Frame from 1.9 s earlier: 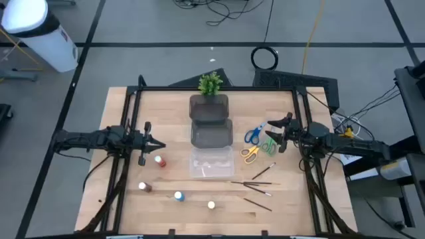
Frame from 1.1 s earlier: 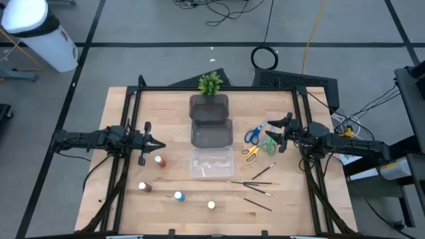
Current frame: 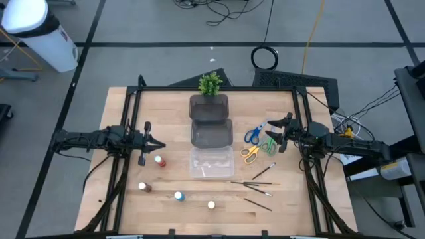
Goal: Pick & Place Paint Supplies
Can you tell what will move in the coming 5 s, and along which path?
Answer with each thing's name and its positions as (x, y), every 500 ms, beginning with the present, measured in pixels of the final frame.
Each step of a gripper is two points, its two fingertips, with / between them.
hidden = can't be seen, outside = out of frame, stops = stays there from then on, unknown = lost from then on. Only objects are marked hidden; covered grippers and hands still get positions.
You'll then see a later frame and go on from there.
robot's right gripper: (263, 133)/(266, 125) (263, 133)/(266, 125) (263, 133)/(266, 125) (263, 133)/(266, 125) (263, 133)/(266, 125) (265, 129)/(266, 123) (263, 130)/(266, 126) (261, 134)/(261, 129) (252, 151)/(251, 143) (243, 141)/(250, 135) (248, 142)/(255, 137)

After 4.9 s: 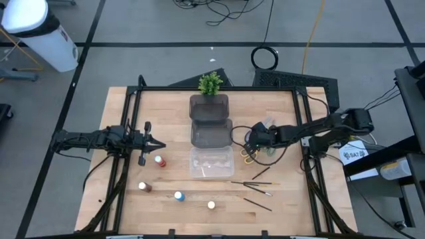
blue scissors: (254, 134) (255, 133) (256, 133) (255, 126) (246, 119) (228, 113) (208, 115) (201, 119) (209, 112) (211, 106) (210, 109)
robot's right gripper: (250, 141)/(257, 137) (248, 143)/(255, 139) (252, 142)/(254, 140) (251, 138)/(252, 138) (241, 129)/(242, 129) (226, 122)/(226, 122) (208, 129)/(208, 128) (201, 127)/(202, 127) (207, 119)/(207, 119) (206, 112)/(208, 111) (203, 110)/(206, 109)

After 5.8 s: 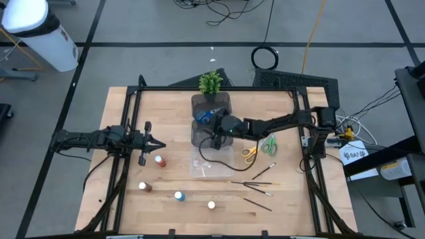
robot's left gripper: (166, 146)/(166, 147) (166, 146)/(166, 147) (166, 146)/(166, 147) (164, 134)/(164, 135) (178, 121)/(180, 125) (203, 121)/(205, 131) (205, 117)/(205, 125) (201, 114)/(203, 119) (200, 109)/(205, 117) (193, 105)/(199, 112) (195, 106)/(200, 114)
robot's right gripper: (204, 129)/(206, 122) (205, 125)/(208, 119) (240, 129)/(241, 124) (262, 131)/(262, 128) stops

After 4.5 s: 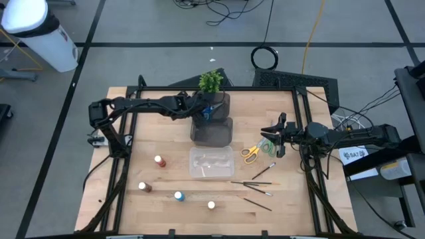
robot's left gripper: (193, 105)/(199, 112) (195, 106)/(200, 114) (195, 109)/(199, 114) (201, 118)/(201, 118) (206, 118)/(207, 125) (205, 118)/(206, 123) (205, 118)/(205, 120) (208, 117)/(208, 118) (208, 114)/(208, 115) (204, 106)/(206, 110) (198, 105)/(201, 111)

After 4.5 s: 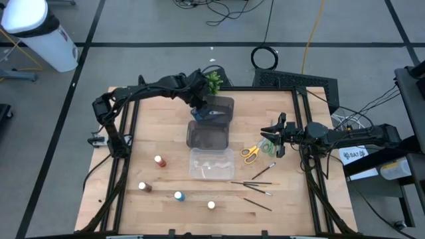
black paintbrush: (264, 171) (264, 171) (264, 171) (264, 171) (264, 171) (264, 171) (264, 171) (264, 171) (263, 170) (258, 164) (257, 165)
robot's left gripper: (204, 106)/(206, 110) (198, 105)/(201, 111) (201, 106)/(204, 112) (212, 115)/(213, 122) (188, 130)/(187, 138) (182, 133)/(183, 140) (182, 135)/(183, 142) (182, 135)/(183, 142) (185, 136)/(185, 144) (190, 137)/(191, 144) (193, 142)/(193, 150)
robot's right gripper: (260, 132)/(260, 129) (260, 132)/(260, 129) (260, 132)/(260, 130) (259, 136)/(259, 133) (252, 145)/(252, 142) (239, 173)/(232, 159) (245, 176)/(245, 165) (269, 174)/(270, 165) (273, 164)/(273, 163) (270, 165)/(270, 165) (271, 167)/(271, 167)

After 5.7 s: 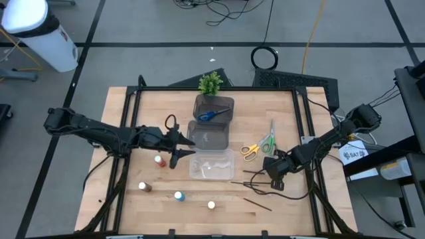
black paintbrush: (257, 173) (256, 176) (256, 179) (254, 180) (254, 180) (254, 180) (254, 180) (252, 181) (248, 181) (250, 176) (252, 172)
black paintbrush: (261, 183) (261, 183) (261, 183) (261, 183) (261, 183) (261, 183) (261, 183) (258, 183) (252, 181) (250, 175) (249, 171)
thin black paintbrush: (246, 184) (246, 184) (246, 184) (246, 184) (246, 184) (246, 184) (246, 184) (244, 183) (250, 188) (249, 190) (248, 193)
white-tipped paintbrush: (258, 190) (258, 190) (258, 190) (258, 190) (258, 190) (258, 190) (258, 190) (257, 190) (256, 191) (254, 199) (253, 206)
thin black paintbrush: (256, 204) (256, 204) (256, 204) (256, 204) (256, 204) (256, 204) (256, 204) (256, 204) (256, 204) (256, 219) (255, 230)
robot's left gripper: (196, 146)/(196, 154) (212, 159)/(212, 167) (231, 169)/(229, 178) (217, 155)/(217, 164) (212, 152)/(212, 161) (211, 151)/(211, 159) (211, 147)/(212, 156) stops
robot's right gripper: (271, 175)/(271, 175) (270, 179)/(270, 179) (269, 180)/(269, 180) (259, 181)/(259, 181) (244, 193)/(241, 184) (263, 188)/(263, 181) (268, 180)/(268, 175) (268, 177)/(268, 176) (264, 176)/(264, 175) (260, 173)/(260, 173) (260, 172)/(260, 172)

